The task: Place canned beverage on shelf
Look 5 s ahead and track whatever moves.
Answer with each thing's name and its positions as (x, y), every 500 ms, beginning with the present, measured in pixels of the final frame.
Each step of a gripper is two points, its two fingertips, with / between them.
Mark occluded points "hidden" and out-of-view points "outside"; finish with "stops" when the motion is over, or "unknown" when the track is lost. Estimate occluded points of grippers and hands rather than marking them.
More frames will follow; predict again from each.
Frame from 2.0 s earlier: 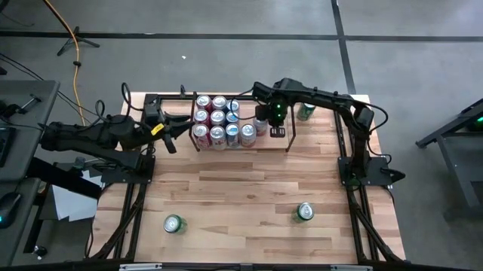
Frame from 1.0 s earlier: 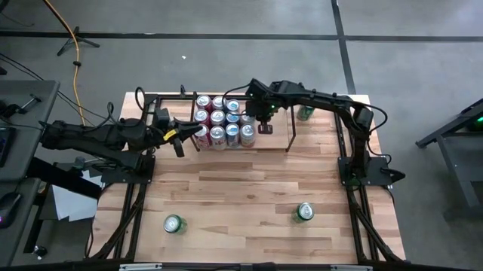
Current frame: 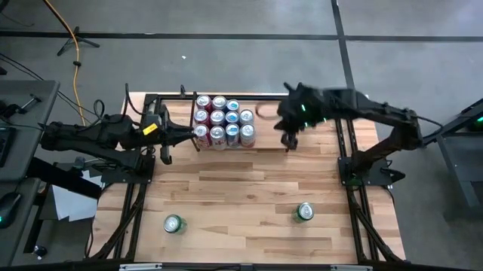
green soda can: hidden (306, 109) (306, 109) (306, 109) (306, 109) (306, 109) (307, 109) (307, 109) (308, 109) (319, 95) (293, 109)
robot's left gripper: (194, 130)/(194, 130) (208, 134)/(208, 134) (215, 140)/(215, 140) (192, 134)/(192, 134) (191, 133)/(191, 133) (192, 132)/(192, 132) (193, 133)/(193, 133) (193, 133)/(193, 133) (193, 132)/(193, 132) (191, 127)/(191, 129) (208, 112)/(210, 127)
robot's right gripper: (275, 127)/(275, 127) (267, 153)/(267, 153) (268, 156)/(268, 156) (268, 153)/(268, 153) (266, 142)/(266, 142) (278, 107)/(288, 98) (307, 89)/(322, 95) (301, 99)/(316, 104) (303, 104)/(316, 107) (319, 96)/(332, 94) (302, 108)/(306, 92)

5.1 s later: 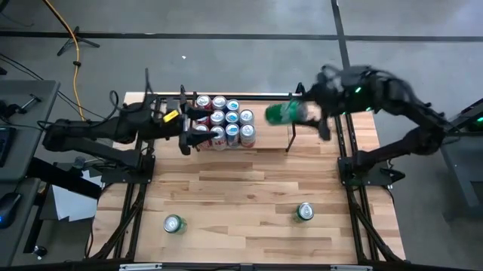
green soda can: (286, 113) (251, 151) (232, 170) (229, 170) (229, 165) (232, 155) (234, 144) (232, 149) (228, 164) (226, 171) (228, 171)
robot's left gripper: (214, 112)/(215, 129) (227, 137)/(222, 147) (230, 167)/(219, 173) (229, 184)/(217, 188) (228, 179)/(219, 181) (227, 155)/(222, 162) (231, 145)/(230, 156) (232, 135)/(234, 145) (226, 145)/(226, 145) (213, 160)/(213, 160) (220, 164)/(219, 169)
robot's right gripper: (294, 120)/(295, 102) (257, 168)/(248, 149) (246, 178)/(235, 159) (242, 176)/(232, 157) (242, 174)/(231, 152) (256, 153)/(253, 128) (249, 141)/(249, 121) (242, 149)/(242, 130) (246, 151)/(246, 132) (265, 158)/(265, 139) (276, 164)/(276, 144)

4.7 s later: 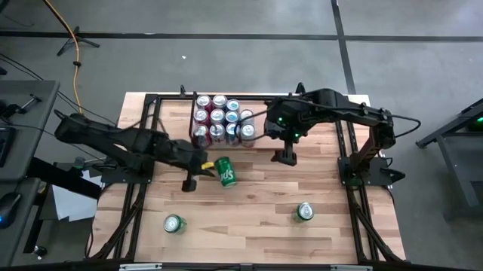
green soda can: (226, 172) (229, 171) (232, 171) (233, 170) (229, 172) (212, 140) (229, 137) (236, 137) (243, 138) (259, 139) (268, 128)
robot's left gripper: (213, 169)/(213, 169) (224, 161)/(220, 170) (231, 163)/(223, 172) (234, 163)/(225, 171) (226, 165)/(223, 173) (208, 138)/(209, 147) (227, 133)/(229, 143) (238, 129)/(241, 138) (238, 127)/(242, 139) (211, 111)/(219, 131) (193, 108)/(199, 125)
robot's right gripper: (273, 160)/(273, 140) (277, 166)/(278, 145) (276, 166)/(278, 145) (273, 170)/(274, 149) (270, 171)/(270, 149) (250, 165)/(247, 143) (236, 146)/(237, 125) (236, 145)/(238, 123) (237, 139)/(239, 123) (258, 142)/(258, 125) (268, 134)/(264, 121)

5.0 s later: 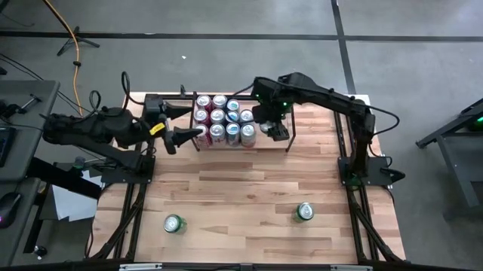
green soda can: (268, 128) (275, 126) (275, 136) (291, 135) (278, 137) (270, 138) stops
robot's right gripper: (268, 134)/(264, 121) (277, 134)/(270, 120) (277, 144)/(269, 131) (292, 145)/(284, 130) (278, 151)/(272, 136) (269, 145)/(264, 131) (266, 144)/(261, 132) (265, 144)/(260, 129) (262, 138)/(257, 122) (262, 122)/(271, 110) (265, 132)/(277, 123)

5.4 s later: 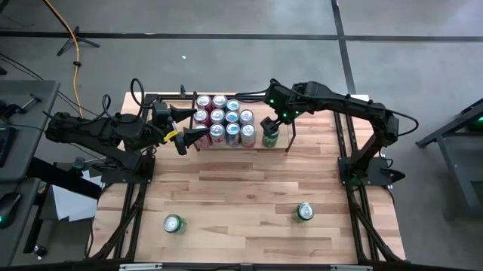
robot's right gripper: (268, 127)/(281, 118) (265, 134)/(278, 124) (265, 136)/(278, 125) (267, 135)/(276, 127) (263, 135)/(269, 125) stops

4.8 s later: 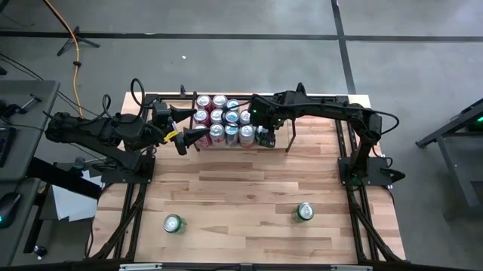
robot's left gripper: (197, 111)/(206, 126) (197, 111)/(206, 126) (197, 111)/(206, 126) (202, 118)/(208, 137) (195, 121)/(198, 137) (187, 115)/(190, 130) stops
robot's right gripper: (263, 137)/(265, 124) (263, 139)/(266, 123) (275, 140)/(276, 124) (278, 136)/(281, 119) (275, 126)/(279, 113) (269, 133)/(270, 121) (269, 134)/(270, 121) (269, 134)/(270, 121) (272, 148)/(272, 136) (303, 208)/(305, 190) (305, 220)/(302, 201)

